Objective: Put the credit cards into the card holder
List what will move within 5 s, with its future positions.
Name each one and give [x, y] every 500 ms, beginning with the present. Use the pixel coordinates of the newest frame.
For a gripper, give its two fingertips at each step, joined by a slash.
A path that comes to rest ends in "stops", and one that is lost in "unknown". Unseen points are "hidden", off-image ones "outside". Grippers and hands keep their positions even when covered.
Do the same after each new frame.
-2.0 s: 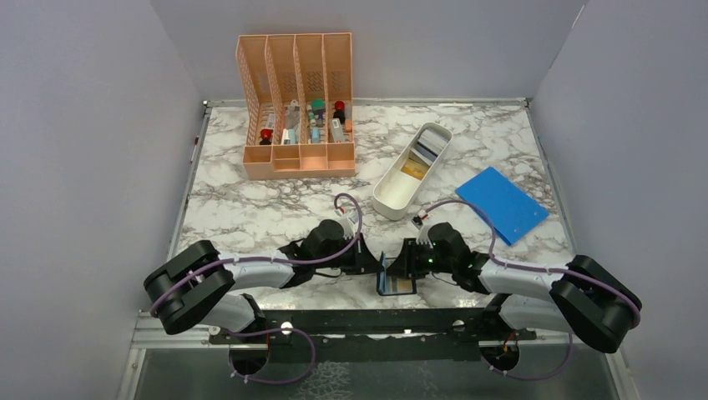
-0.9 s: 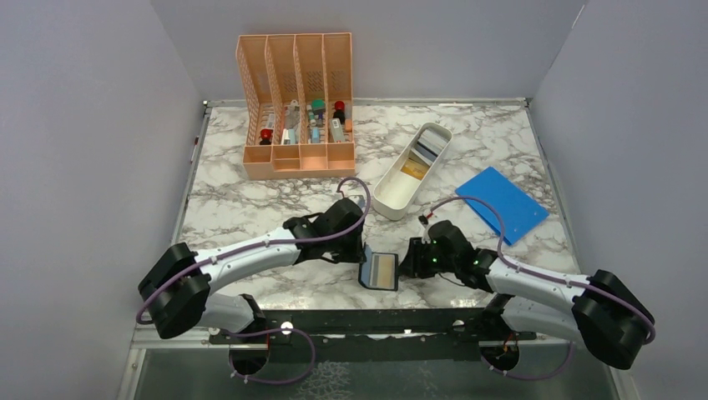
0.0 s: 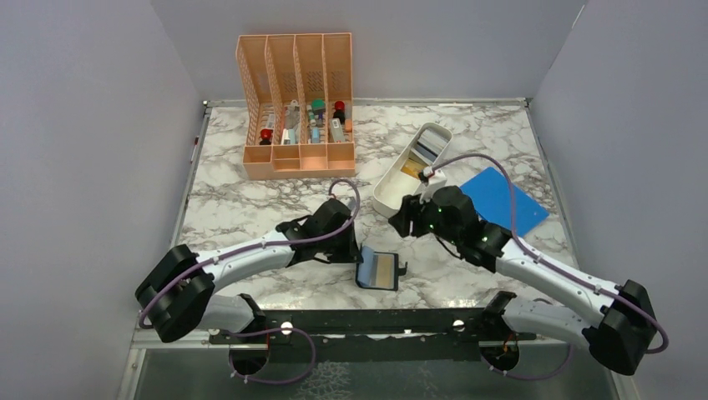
gold credit card: hidden hidden hidden hidden hidden hidden hidden hidden hidden [420, 156] [414, 181]
robot's right gripper: [390, 219]/[405, 214] [403, 164]/[419, 156] [413, 162]/[424, 151] [418, 152]/[428, 142] [425, 150]/[434, 140] [429, 146]/[434, 140] [430, 145]/[434, 141] [431, 141]/[433, 139] [431, 141]/[431, 141] [429, 139]/[429, 139] [415, 187]/[415, 187]

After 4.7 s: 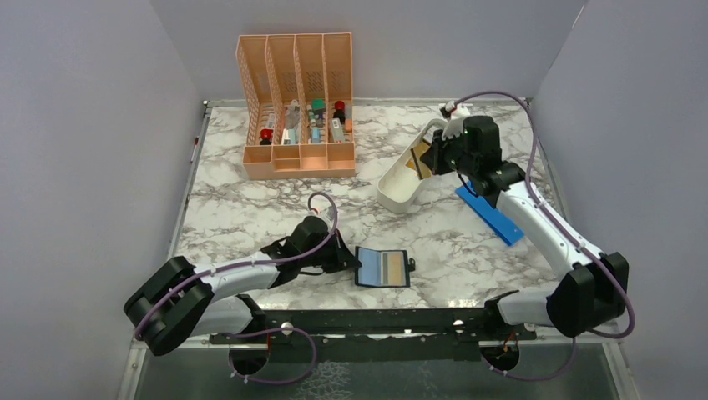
gold credit card: [420, 160] [409, 196] [398, 231] [389, 260] [387, 259] [387, 257] [385, 255] [386, 258] [387, 260] [384, 262] [381, 262]
robot's right gripper: [422, 157]/[422, 157] [404, 228]/[404, 228] [390, 255]/[390, 255] [388, 256]/[388, 256] [385, 254]/[385, 254] [385, 251]/[385, 251] [386, 248]/[386, 248] [385, 252]/[385, 252] [386, 257]/[386, 257] [377, 261]/[380, 262] [382, 254]/[382, 254]

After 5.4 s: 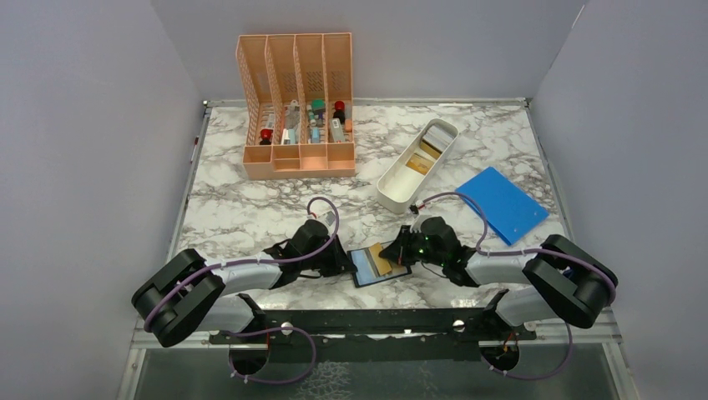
gold credit card: [379, 260] [381, 261] [378, 262] [377, 263] [373, 265] [372, 267] [371, 267] [367, 267] [368, 267] [368, 266] hidden
robot's left gripper: [356, 269]/[357, 268] [356, 269]/[357, 268] [356, 269]/[357, 269] [356, 269]/[358, 269] [357, 269]/[359, 269] [361, 273]/[363, 272] [363, 271]/[363, 271] [358, 272]/[358, 272] [356, 274]/[356, 274] [360, 269]/[364, 268] [376, 259]/[381, 258]
robot's right gripper: [381, 252]/[381, 252] [383, 255]/[383, 255] [377, 256]/[384, 256] [377, 257]/[385, 256] [372, 261]/[379, 261] [369, 262]/[375, 261] [376, 250]/[384, 248] [396, 251]/[405, 249] [398, 251]/[401, 250] [395, 253]/[395, 253] [392, 255]/[392, 255]

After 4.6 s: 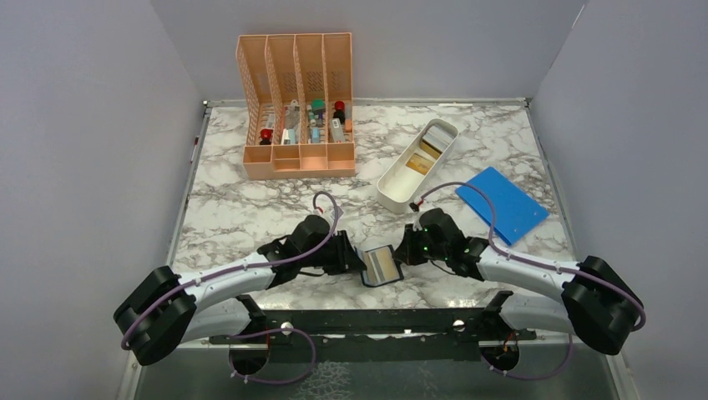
robot's left gripper: [362, 268]/[366, 267] [377, 258]/[382, 257] [369, 257]/[373, 256] [371, 257]/[374, 257] [374, 256]/[378, 256] stops

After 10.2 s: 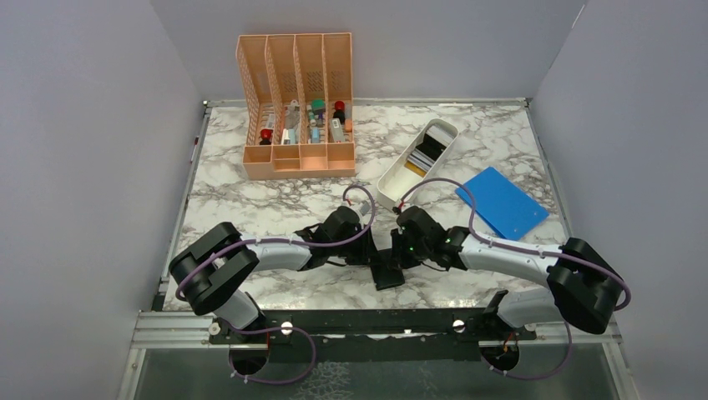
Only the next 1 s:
robot's left gripper: [379, 261]/[382, 260] [361, 225]/[386, 224] [316, 192]/[347, 192]
robot's right gripper: [391, 264]/[392, 264] [387, 233]/[397, 231] [402, 202]/[430, 194]

